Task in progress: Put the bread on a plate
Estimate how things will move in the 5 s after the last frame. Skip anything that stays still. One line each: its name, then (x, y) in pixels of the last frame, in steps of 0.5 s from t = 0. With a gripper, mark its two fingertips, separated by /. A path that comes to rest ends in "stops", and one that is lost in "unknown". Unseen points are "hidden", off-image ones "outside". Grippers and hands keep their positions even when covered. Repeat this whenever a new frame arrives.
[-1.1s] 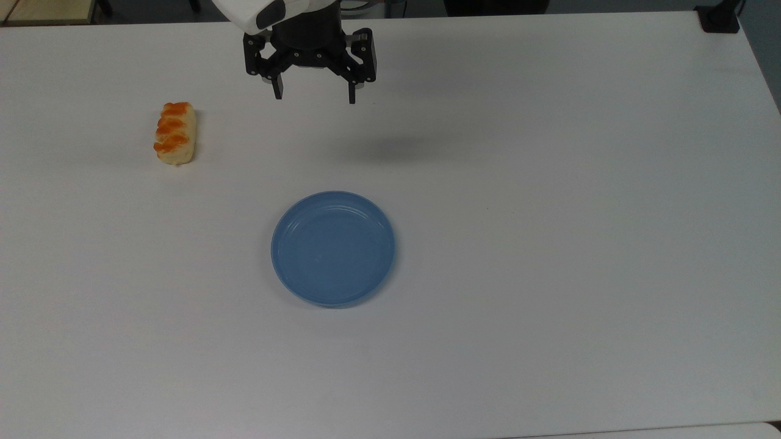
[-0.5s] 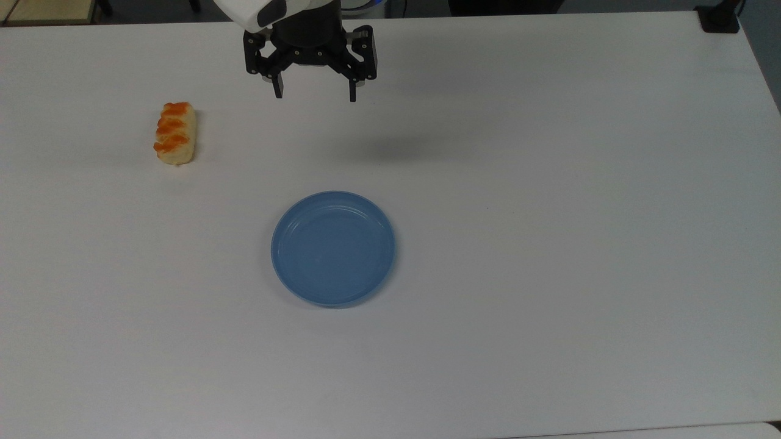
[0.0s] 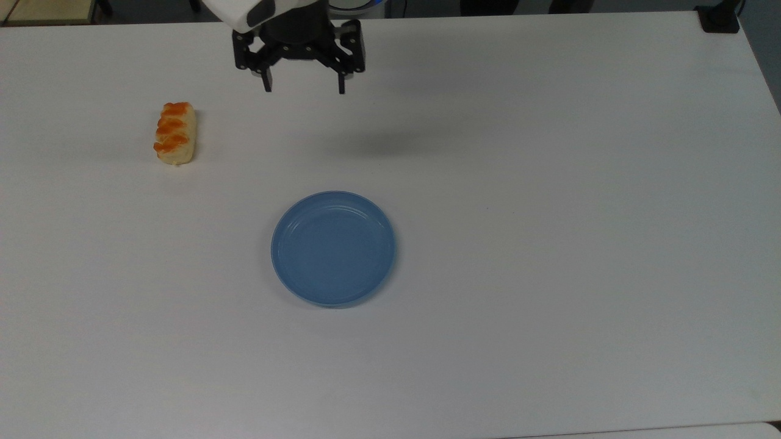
toasted bread roll: (176, 133) (176, 133) (176, 133) (176, 133) (175, 134) (173, 144) (231, 180) (310, 225) (340, 255) (327, 262) (325, 262)
black robot gripper: (269, 90)/(342, 93) (177, 70)/(247, 71) (131, 97)/(194, 99) (136, 115)/(195, 115) (148, 134)/(198, 135) (156, 141)/(191, 142) (217, 174)/(247, 172) (295, 218)/(326, 216) (321, 245)/(361, 242) (302, 226)/(360, 223) (298, 200)/(365, 200)

